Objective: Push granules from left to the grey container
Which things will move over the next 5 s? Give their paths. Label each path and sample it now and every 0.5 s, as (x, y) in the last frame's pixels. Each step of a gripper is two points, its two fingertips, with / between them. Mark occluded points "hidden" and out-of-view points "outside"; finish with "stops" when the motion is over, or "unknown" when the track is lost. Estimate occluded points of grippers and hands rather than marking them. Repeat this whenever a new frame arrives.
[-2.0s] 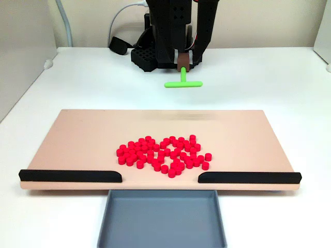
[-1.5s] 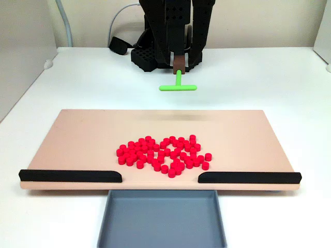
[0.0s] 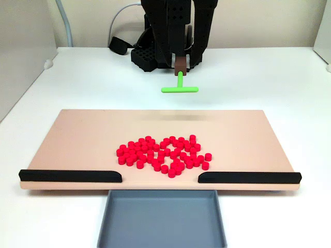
green T-shaped pusher with brown handle: (180, 77) (188, 74) (210, 76) (238, 85) (259, 111) (265, 129) (258, 138) (252, 144) (245, 150) (238, 155) (231, 157)
red cylindrical granule: (208, 157) (208, 157) (208, 157) (208, 157) (208, 157) (208, 157) (208, 157) (207, 157) (207, 157) (206, 158) (199, 161)
gripper: (173, 62)/(179, 62) (179, 59)/(185, 60) (227, 60)/(232, 62) (250, 66)/(254, 68) (277, 104)/(280, 107) (285, 123)/(287, 126) (277, 132)/(279, 135) (272, 142)/(273, 146) (264, 146)/(265, 150) (259, 147)/(260, 151) (252, 148)/(254, 152)

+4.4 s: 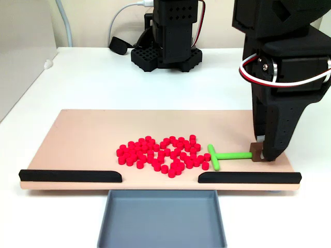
green T-shaped pusher with brown handle: (239, 155) (232, 156) (225, 158) (219, 160) (213, 162) (206, 165) (200, 167) (196, 169) (193, 173) (195, 164) (194, 128)
red cylindrical granule: (172, 173) (172, 173) (172, 173) (171, 175) (167, 190) (163, 206) (156, 228) (148, 247) stops
red cylindrical granule: (178, 171) (178, 171) (178, 171) (177, 172) (175, 182) (174, 192) (174, 216) (175, 243) stops
red cylindrical granule: (205, 166) (201, 167) (196, 169) (189, 171) (185, 173) (180, 175) (175, 178) (169, 201) (167, 231) stops
red cylindrical granule: (189, 164) (189, 165) (187, 166) (183, 168) (177, 171) (172, 173) (167, 177) (149, 199) (130, 228) stops
red cylindrical granule: (164, 169) (164, 169) (164, 169) (163, 169) (162, 170) (161, 171) (157, 174) (149, 191) (143, 212) stops
red cylindrical granule: (207, 157) (200, 161) (194, 164) (188, 165) (183, 168) (178, 170) (171, 172) (164, 176) (159, 191) (157, 208) (157, 208)
gripper: (260, 146)/(262, 151) (254, 148)/(255, 152) (246, 148)/(248, 152) (240, 149)/(242, 153) (234, 149)/(236, 154) (230, 150)/(233, 154) (221, 151)/(225, 155) (212, 152)/(216, 156) (205, 153)/(209, 157) (201, 154)/(208, 157) (190, 107)/(197, 108)

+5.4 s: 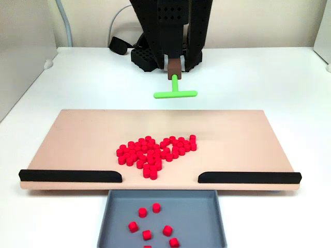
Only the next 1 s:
green T-shaped pusher with brown handle: (175, 82) (162, 81) (157, 81)
gripper: (165, 65)/(171, 65) (154, 64)/(160, 65) (150, 64)/(156, 64)

